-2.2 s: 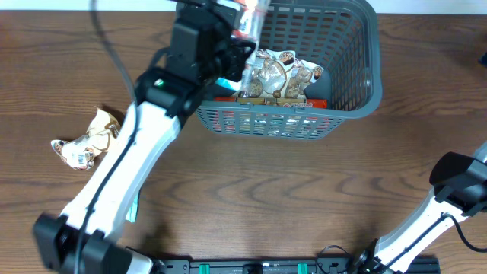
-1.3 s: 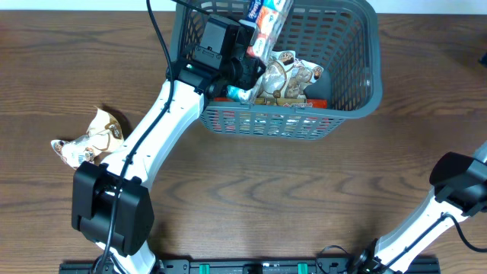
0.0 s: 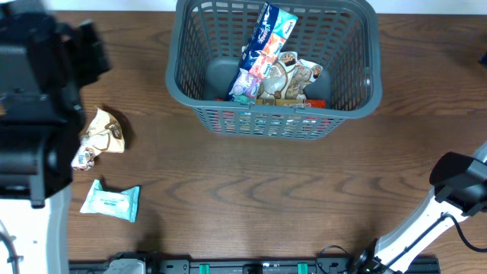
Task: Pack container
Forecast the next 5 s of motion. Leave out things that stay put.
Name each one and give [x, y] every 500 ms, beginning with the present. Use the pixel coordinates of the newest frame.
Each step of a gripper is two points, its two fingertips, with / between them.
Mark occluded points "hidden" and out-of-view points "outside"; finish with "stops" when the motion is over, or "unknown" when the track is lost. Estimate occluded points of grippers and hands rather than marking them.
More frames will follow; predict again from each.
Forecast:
robot's left gripper: [9, 54]/[74, 34] outside/[25, 84] [57, 116]/[61, 73] [91, 127]/[89, 92] [79, 143]/[72, 111] [92, 153]/[81, 124] [96, 160]/[87, 130] [90, 161]/[84, 130] [90, 163]/[87, 132] [89, 161]/[87, 130] [89, 159]/[88, 130]

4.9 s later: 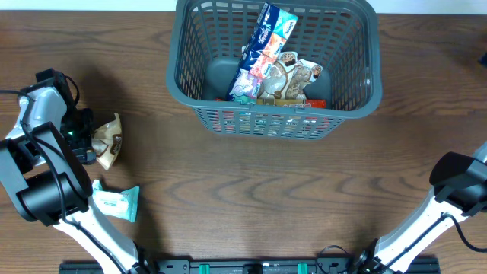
crumpled beige snack bag: [91, 142] [91, 142] [90, 126] [97, 81] [173, 44] [237, 47] [230, 60] [222, 73] [217, 72] stops
robot's left gripper: [89, 161]/[88, 129] [88, 147]/[88, 146] [89, 145]/[89, 145] [71, 49]/[71, 49] [184, 6]/[184, 6] [262, 23]/[263, 23] [259, 43]/[261, 43] [228, 41]/[265, 32] [151, 29]/[199, 12] [62, 96]/[94, 53] [43, 190]/[55, 140]

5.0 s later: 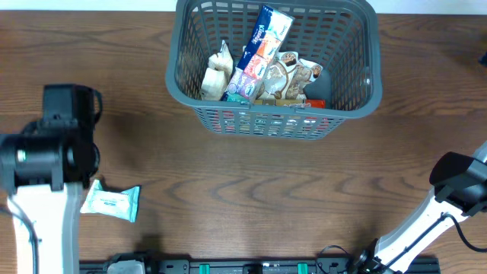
teal wipes packet: [111, 202] [111, 202] [111, 202] [111, 202] [111, 202] [111, 202] [111, 202] [111, 202] [112, 199] [95, 161] [90, 101]
robot's left gripper: [43, 190]/[55, 140] [89, 185]/[83, 148] [103, 207]/[102, 174] [94, 206]/[103, 166] [104, 227]/[115, 188] [102, 226]/[111, 188] [94, 219]/[104, 182] [101, 215]/[112, 180] [105, 205]/[111, 187] [105, 194]/[105, 192] [54, 78]/[55, 75]

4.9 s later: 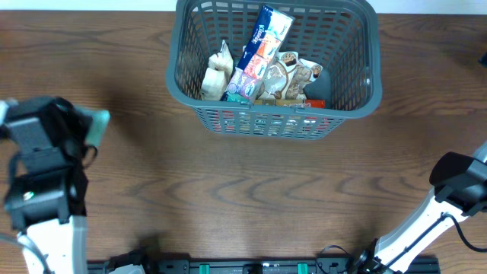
teal wipes packet: [78, 124] [141, 8] [263, 18] [280, 42] [287, 74] [291, 94] stops
robot's left gripper: [63, 109]/[64, 107] outside [264, 0]/outside [283, 34]/[285, 33] [266, 47]/[298, 43] [227, 29]/[271, 25] [92, 79]/[154, 68] [21, 198]/[81, 173] [34, 210]/[92, 191] [25, 259]/[78, 251] [48, 198]/[109, 195]

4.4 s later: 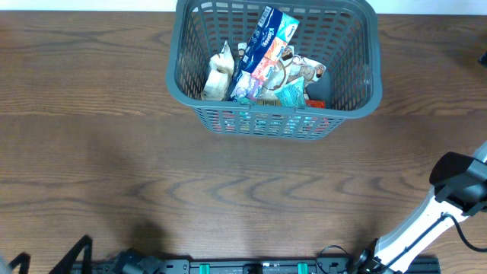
robot's left gripper: [30, 253]/[84, 243] [35, 215]/[95, 212] [69, 170]/[125, 163] [97, 163]/[145, 163] [107, 163]/[151, 162] stops
robot's right gripper: outside outside outside outside outside outside outside outside outside outside [420, 70]/[476, 82]

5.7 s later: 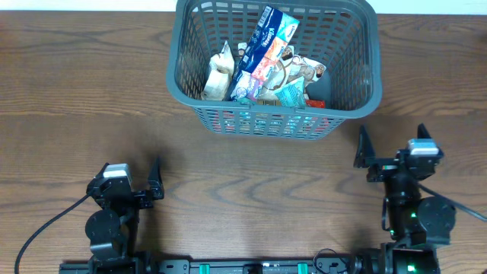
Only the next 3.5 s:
robot's right gripper: [365, 128]/[413, 127] [354, 142]/[400, 139] [349, 147]/[393, 143] [344, 155]/[385, 151] stops

